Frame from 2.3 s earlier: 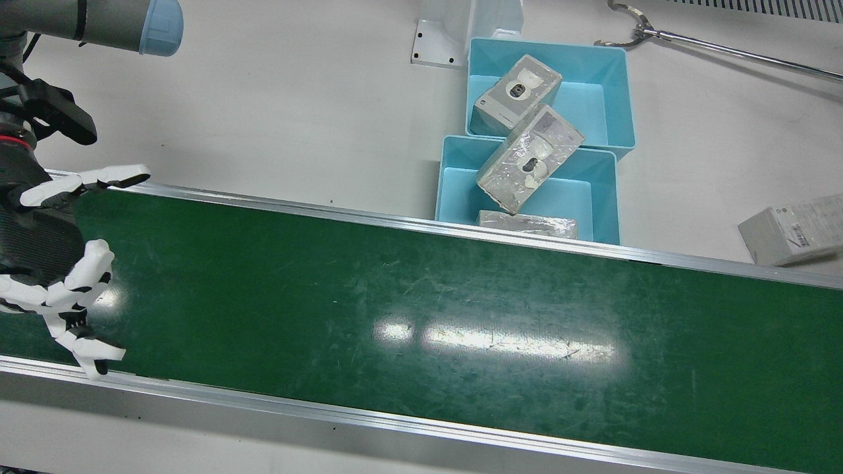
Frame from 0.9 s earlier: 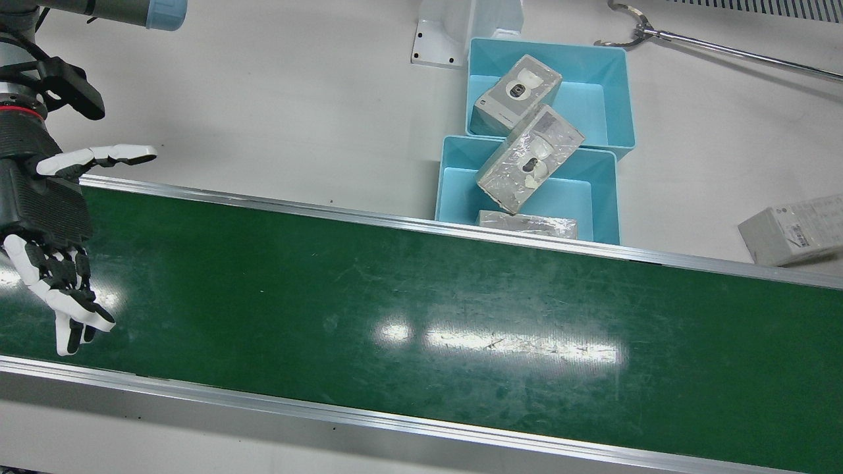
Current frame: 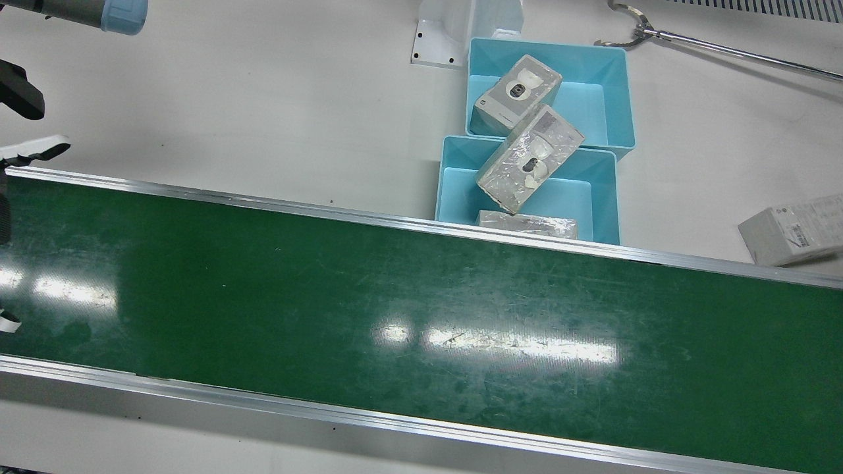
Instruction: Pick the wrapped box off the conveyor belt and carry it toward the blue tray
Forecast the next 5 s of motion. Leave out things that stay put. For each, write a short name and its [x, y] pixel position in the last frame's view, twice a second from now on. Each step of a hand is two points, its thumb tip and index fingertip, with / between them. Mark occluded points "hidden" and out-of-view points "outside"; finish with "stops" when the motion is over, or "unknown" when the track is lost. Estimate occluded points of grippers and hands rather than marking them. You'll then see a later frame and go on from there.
plastic-wrapped gray box: hidden hidden hidden hidden [832, 370] [824, 365] [814, 358] [801, 353] [787, 347] [773, 342] [750, 338]
white and black robot hand: [69, 144]/[18, 324] [27, 145]/[3, 312] [38, 134]/[15, 305] [63, 120]/[34, 299] [88, 106]/[52, 294] [70, 90]/[36, 282] [39, 74]/[9, 269] [101, 104]/[77, 279] [191, 149]/[174, 296] [272, 186]/[260, 308] [288, 179]/[279, 291]

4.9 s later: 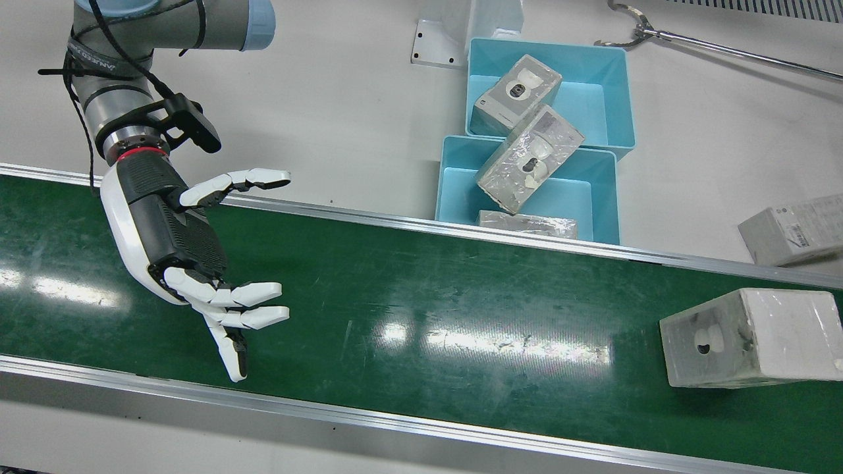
plastic-wrapped gray box: [753, 338] [729, 334] [705, 331] [680, 327] [657, 323] [642, 321] [614, 317] [571, 311] [549, 308] [526, 305] [503, 302]
white and black robot hand: [288, 178]/[279, 290] [287, 183]/[276, 299] [285, 189]/[272, 309] [283, 195]/[269, 318] [281, 196]/[266, 326] [281, 196]/[265, 326] [280, 195]/[265, 323] [282, 196]/[266, 322] [288, 204]/[271, 324] [293, 210]/[271, 329] [296, 213]/[269, 335]

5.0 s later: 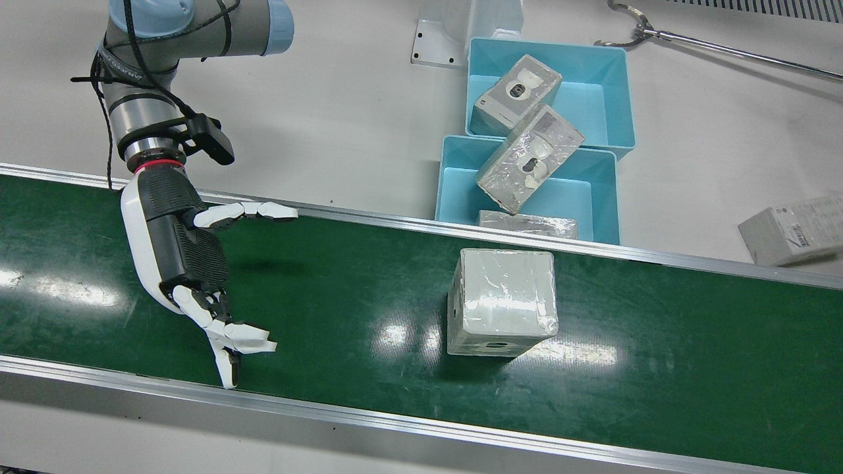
plastic-wrapped gray box: [502, 302] [464, 296] [439, 293] [415, 290] [390, 287] [364, 284] [341, 281] [324, 280] [331, 274] [357, 264] [416, 206]
white and black robot hand: [296, 213]/[269, 336] [294, 209]/[261, 346] [293, 209]/[259, 346] [293, 209]/[256, 345] [286, 205]/[251, 340] [275, 198]/[244, 333] [282, 200]/[259, 331] [319, 219]/[310, 340] [340, 225]/[343, 328] [347, 220]/[361, 299] [404, 161]/[421, 243]

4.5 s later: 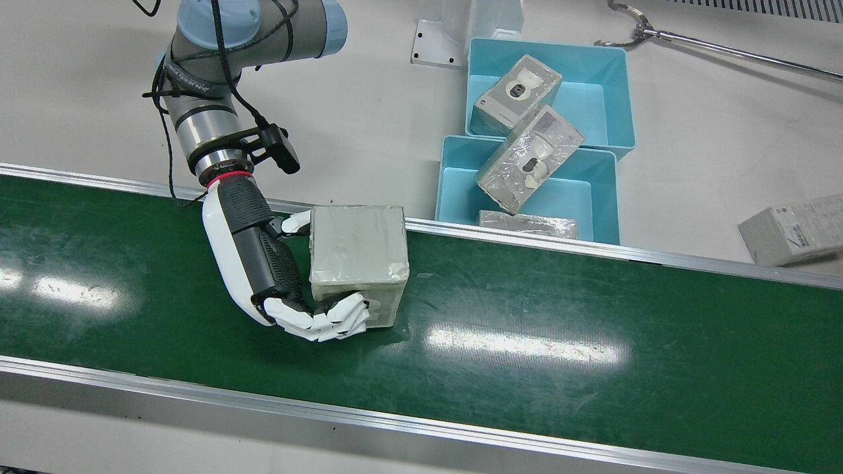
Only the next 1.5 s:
plastic-wrapped gray box: [358, 263] [420, 203] [481, 142] [531, 92]
white and black robot hand: [348, 220]/[362, 298] [408, 158]/[424, 240] [467, 95]/[486, 183] [516, 45]/[536, 136]

